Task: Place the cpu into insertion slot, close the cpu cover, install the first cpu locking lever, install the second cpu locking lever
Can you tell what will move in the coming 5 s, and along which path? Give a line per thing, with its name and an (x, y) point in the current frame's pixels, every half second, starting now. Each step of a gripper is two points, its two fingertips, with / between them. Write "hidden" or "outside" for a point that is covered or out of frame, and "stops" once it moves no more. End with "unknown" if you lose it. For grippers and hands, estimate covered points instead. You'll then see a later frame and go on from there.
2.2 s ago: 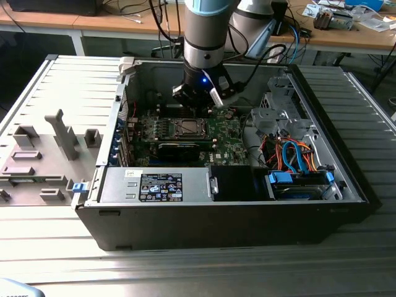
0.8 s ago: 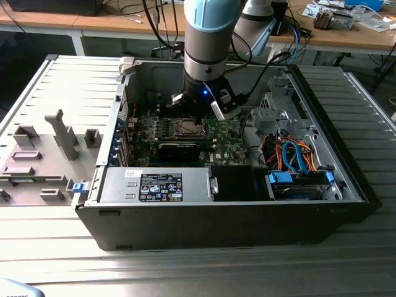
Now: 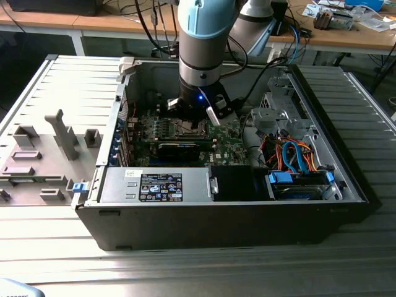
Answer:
gripper: (196, 127)/(196, 127) (193, 128)/(193, 128) (191, 129)/(191, 129) (189, 131)/(189, 131) (184, 133)/(184, 133) (181, 134)/(180, 134) (177, 135)/(177, 135) (176, 137)/(176, 137) stops

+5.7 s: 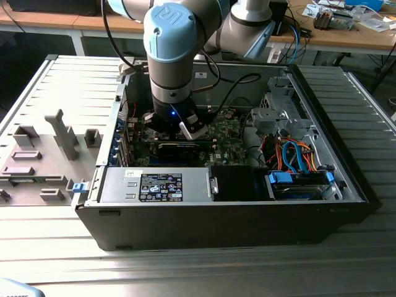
gripper: (174, 137)/(174, 137) (174, 137)/(174, 137) (174, 136)/(174, 136) (174, 136)/(173, 136) (174, 137)/(173, 137) (178, 136)/(178, 136) (184, 134)/(184, 134) (187, 131)/(187, 131) (190, 128)/(190, 128) (190, 122)/(190, 122) (191, 118)/(190, 118)

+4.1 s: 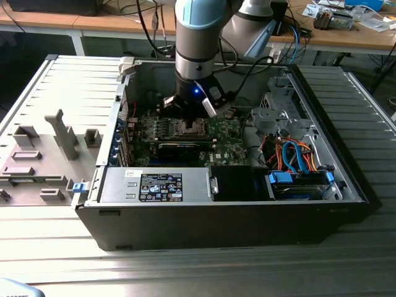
gripper: (190, 127)/(190, 127) (190, 121)/(190, 121) (191, 118)/(190, 118) (190, 118)/(190, 118) (190, 117)/(190, 117) (191, 116)/(191, 116) (191, 114)/(191, 114) (191, 110)/(191, 110) (191, 109)/(191, 109) (193, 115)/(192, 115) (193, 115)/(193, 115)

